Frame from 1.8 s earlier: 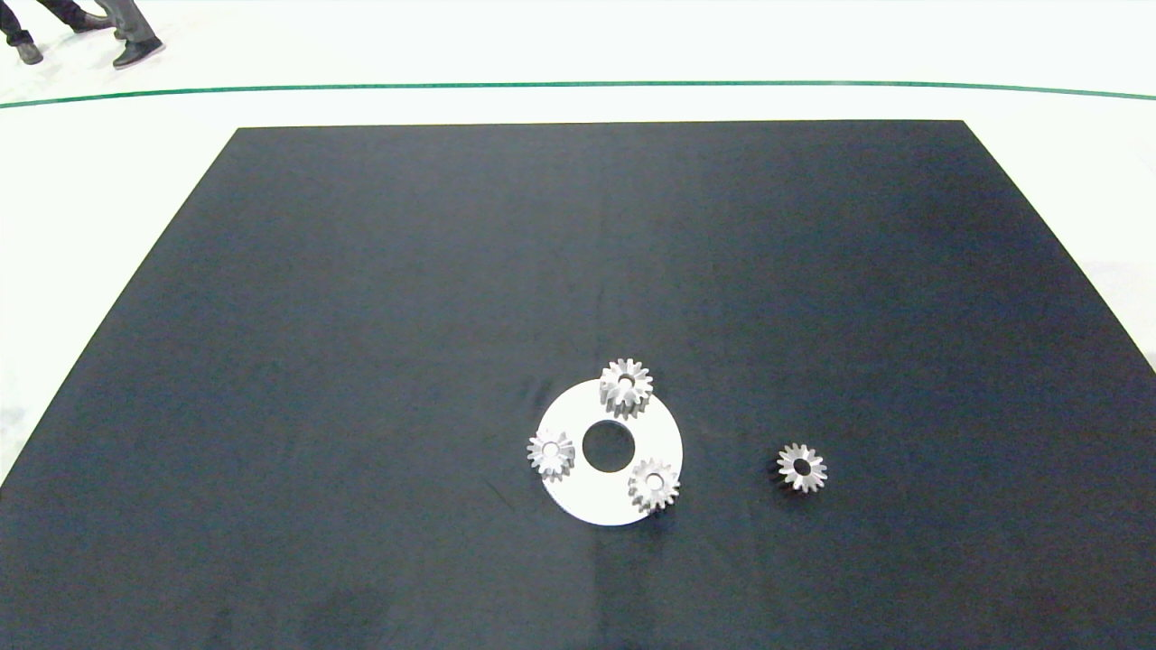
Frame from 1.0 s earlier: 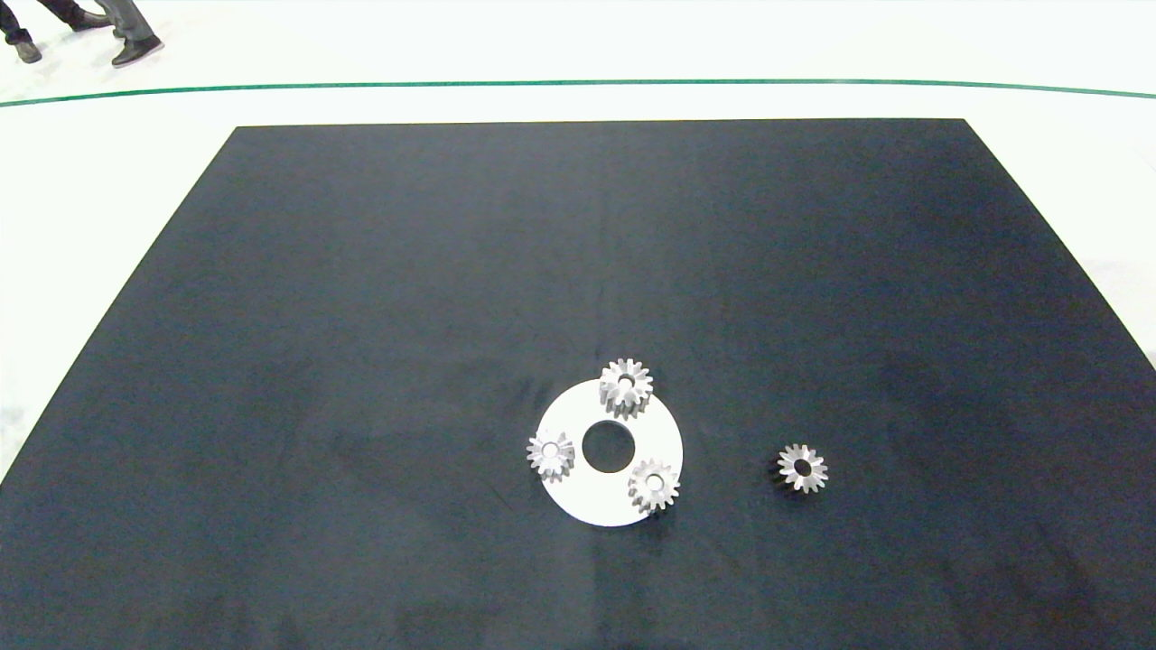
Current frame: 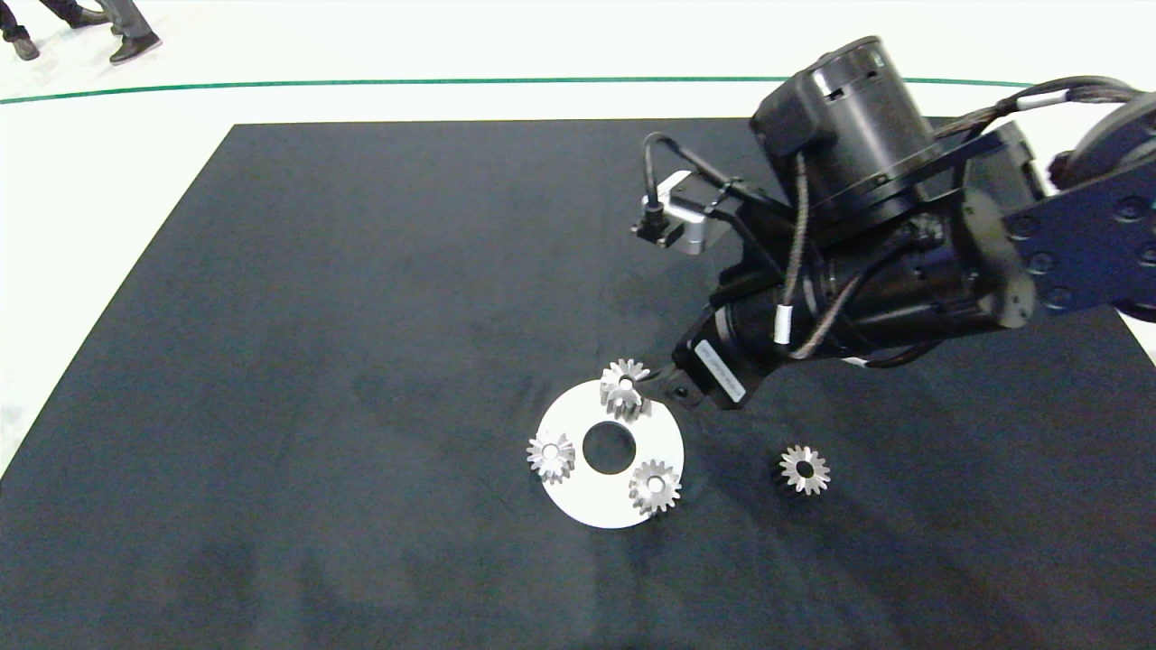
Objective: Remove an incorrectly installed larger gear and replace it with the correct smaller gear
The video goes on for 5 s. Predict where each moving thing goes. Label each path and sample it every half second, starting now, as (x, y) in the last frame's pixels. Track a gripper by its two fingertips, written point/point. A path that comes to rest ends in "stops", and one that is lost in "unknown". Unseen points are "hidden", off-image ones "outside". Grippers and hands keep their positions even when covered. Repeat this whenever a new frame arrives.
larger silver gear: (627, 386) (627, 386) (627, 386) (627, 386) (627, 386) (630, 389) (645, 392) (678, 383) (711, 375) (734, 372) (737, 376)
robot's right gripper: (645, 378)/(716, 302) (599, 405)/(666, 336) (598, 414)/(654, 355) (602, 412)/(646, 366) (605, 400)/(640, 365) (615, 403)/(639, 378) (621, 398)/(637, 382) (626, 378)/(633, 372) (706, 364)/(709, 362) (688, 397)/(757, 349) (710, 403)/(782, 352)

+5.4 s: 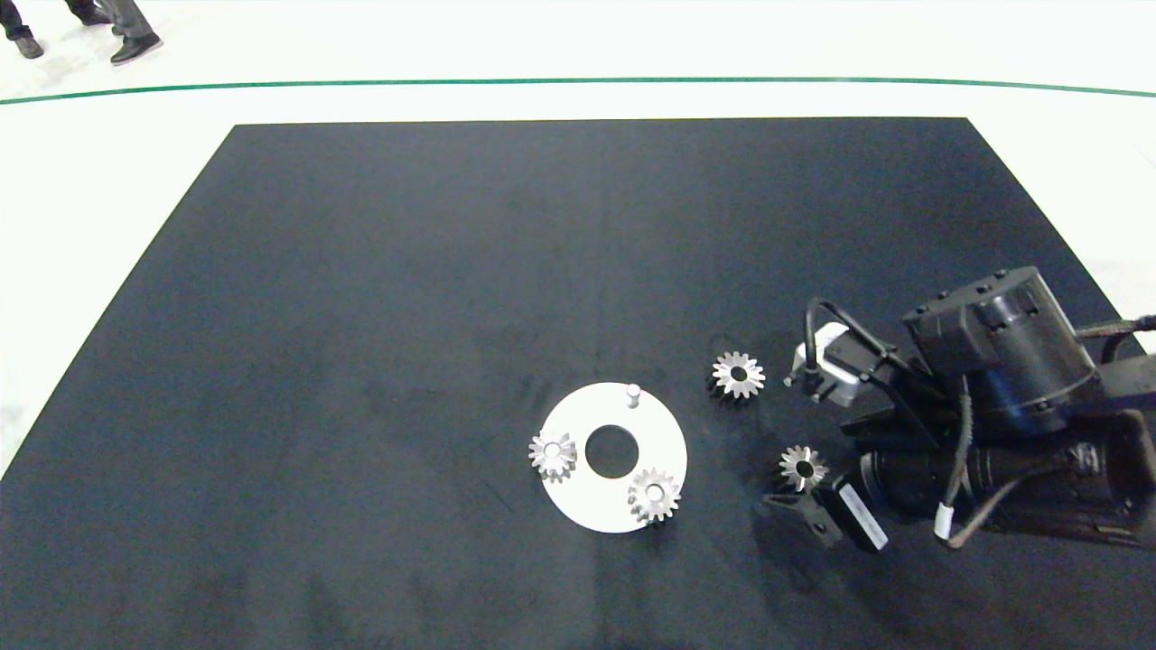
smaller silver gear: (802, 469) (802, 469) (802, 469) (802, 469) (802, 469) (801, 469) (780, 445) (707, 356) (644, 383) stops
robot's right gripper: (768, 488)/(841, 420) (774, 483)/(838, 429) (770, 480)/(821, 438) (779, 490)/(818, 456) (778, 476)/(807, 452) (785, 477)/(802, 463) (765, 454)/(780, 440) (686, 358)/(701, 345) (627, 386)/(642, 374) stops

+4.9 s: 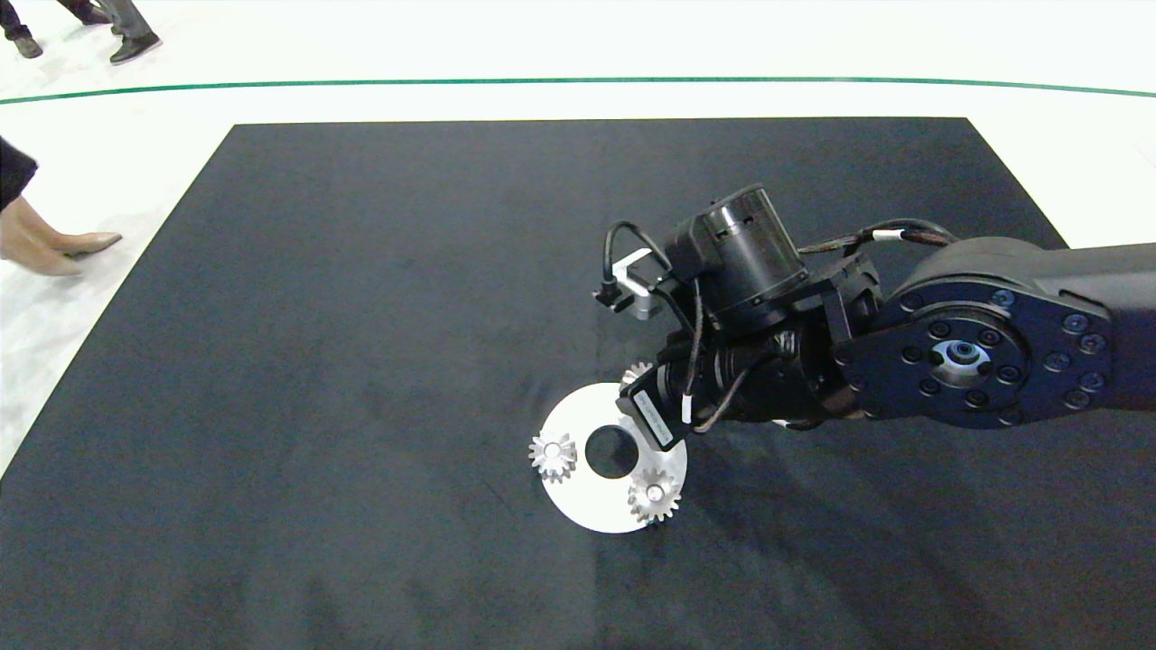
robot's right gripper: (630, 389)/(645, 377) (630, 393)/(644, 382) (626, 388)/(641, 377) (624, 387)/(639, 376) (620, 391)/(635, 380) (619, 385)/(634, 374) (640, 367)/(655, 355) (623, 376)/(637, 364) (620, 385)/(635, 373) stops

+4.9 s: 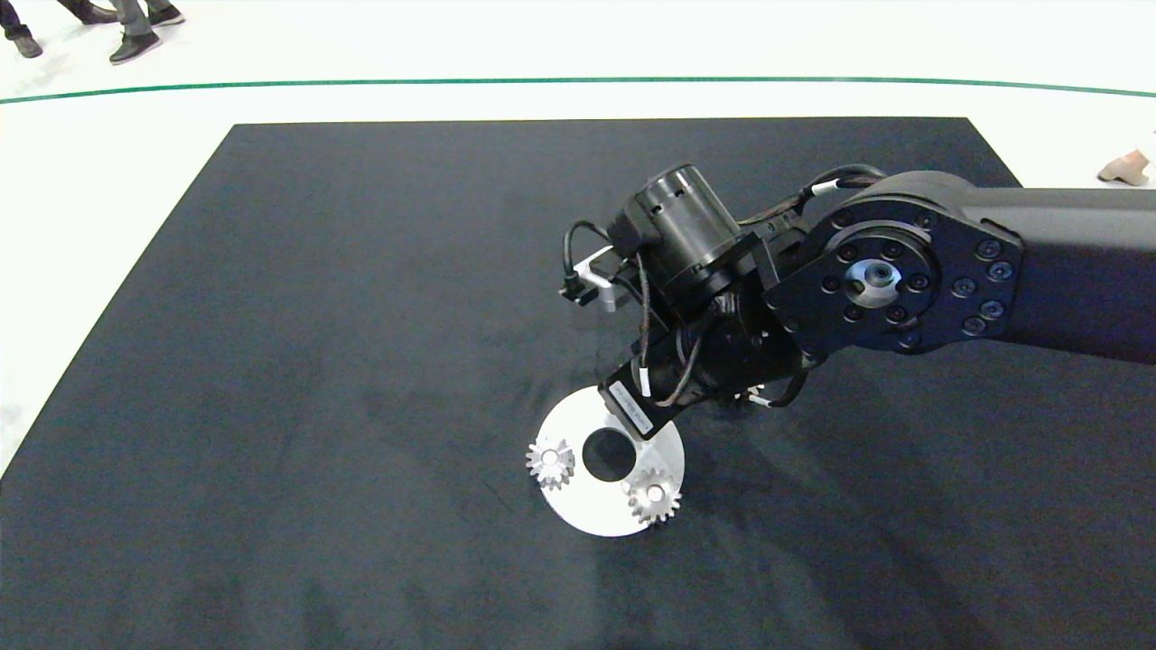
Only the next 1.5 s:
robot's right gripper: (619, 390)/(634, 378) (620, 393)/(634, 381) (593, 418)/(665, 357) (615, 401)/(694, 340)

